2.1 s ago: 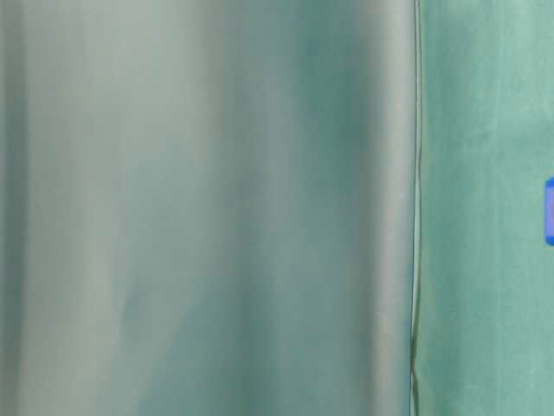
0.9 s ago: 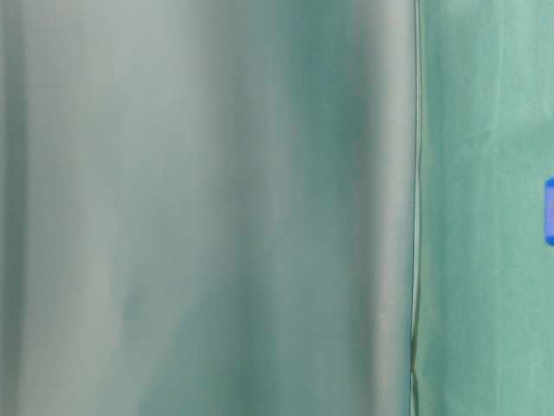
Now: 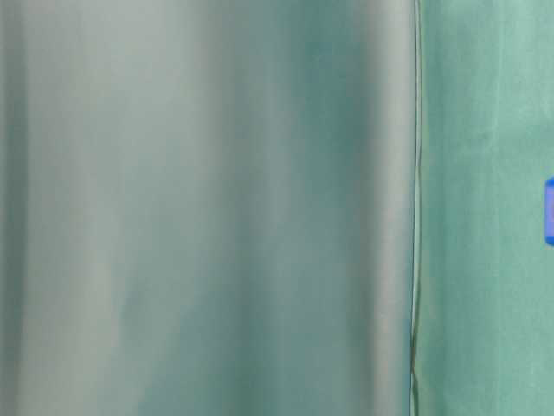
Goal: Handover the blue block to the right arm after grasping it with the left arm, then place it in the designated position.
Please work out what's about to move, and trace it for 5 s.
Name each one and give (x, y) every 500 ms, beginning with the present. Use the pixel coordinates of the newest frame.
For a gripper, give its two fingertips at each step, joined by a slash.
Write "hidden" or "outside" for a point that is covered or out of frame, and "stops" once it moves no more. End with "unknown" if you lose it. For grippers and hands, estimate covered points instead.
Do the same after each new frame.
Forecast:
robot's left gripper: outside (108, 343)/(67, 376) (107, 196)/(67, 185) (147, 187)/(114, 172) (218, 184)/(205, 167) (245, 188)/(239, 169) (243, 188)/(236, 167) (245, 188)/(239, 168) (247, 186)/(240, 166) (318, 195)/(334, 178) (448, 195)/(504, 179)

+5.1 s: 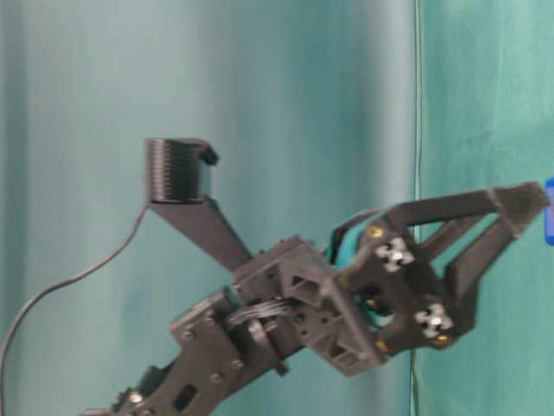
blue block: (550, 211) (550, 211) (550, 211) (541, 211) (528, 209) (467, 208) (253, 208) (154, 222) (153, 223) (152, 222) (138, 218)
robot's left gripper: (466, 196)/(528, 180) (543, 206)/outside outside outside outside (459, 200)/(484, 193) (258, 201)/(258, 197) (163, 213)/(150, 212) (164, 214)/(151, 213) (164, 214)/(151, 213) (156, 208)/(143, 205)

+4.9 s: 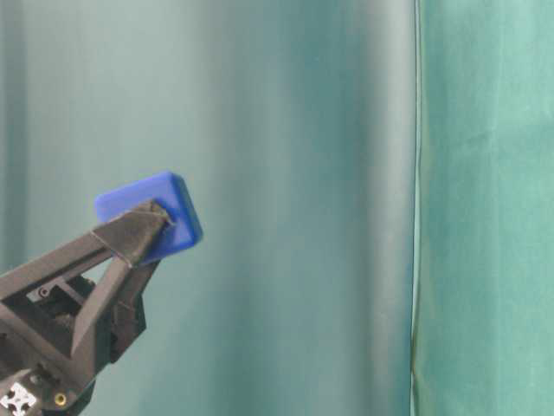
blue block: (148, 218) (99, 218) (76, 234) (57, 247) stops
robot's left gripper: (158, 210)/(145, 208) (114, 211)/(95, 209) (75, 236)/(49, 238) stops
robot's right gripper: outside outside outside outside outside outside outside outside outside (111, 43)/outside (113, 171)/outside

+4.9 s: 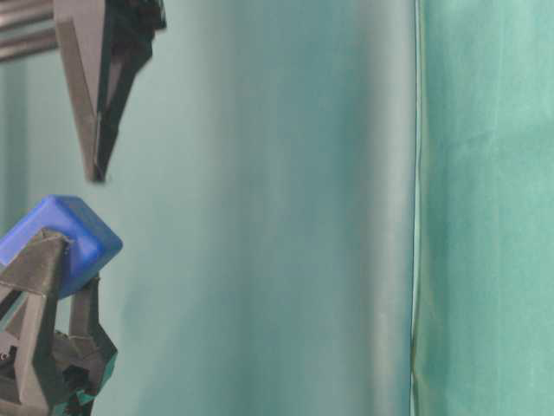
blue block: (59, 247) (57, 247) (57, 247) (56, 248) (58, 248) (58, 248) (53, 214) (56, 182) (56, 170) (55, 162) (55, 155)
robot's left gripper: (76, 237)/(49, 238) (75, 237)/(49, 239) (74, 237)/(47, 239) (74, 238)/(47, 240) (77, 239)/(51, 241) (91, 238)/(33, 242) (83, 271)/(22, 287) (77, 303)/(15, 329) (81, 303)/(20, 330) stops
robot's right gripper: (108, 146)/outside (125, 234)/outside (124, 242)/outside (115, 244)/(19, 268) (118, 244)/(23, 269) (119, 244)/(24, 269) (110, 215)/(16, 240) (112, 167)/(25, 196) (59, 164)/(55, 189) (38, 151)/(75, 173) (39, 150)/(76, 173)

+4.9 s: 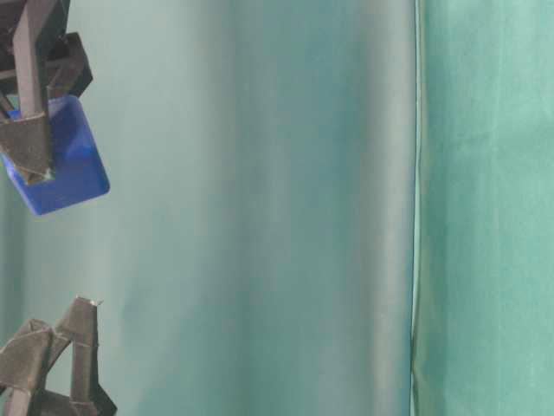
blue block: (55, 155) (55, 155) (56, 155) (83, 144) (147, 119) (186, 116) (209, 127) (233, 138) (358, 189) (482, 239) (508, 251)
robot's left gripper: (82, 304)/(22, 330) (81, 303)/(21, 330) (83, 304)/(23, 330) (83, 304)/(23, 330) (90, 297)/(33, 322) stops
robot's right gripper: (38, 150)/(75, 173) (39, 151)/(76, 173) (39, 150)/(75, 173) (63, 147)/(96, 168) (176, 116)/(194, 127) (180, 114)/(196, 125) (179, 114)/(196, 125) (229, 139)/(238, 147) (380, 211)/(366, 212) (534, 269)/(496, 262) outside

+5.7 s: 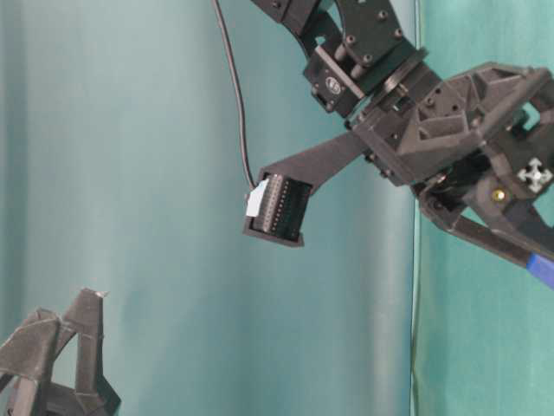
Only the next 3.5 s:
blue block: (544, 269) (548, 244) (551, 220) (552, 215) stops
robot's right gripper: outside outside outside outside/(508, 260) (362, 246)/(347, 229) (228, 214)/(239, 202) (180, 188)/(202, 183) (90, 103)/(128, 123)

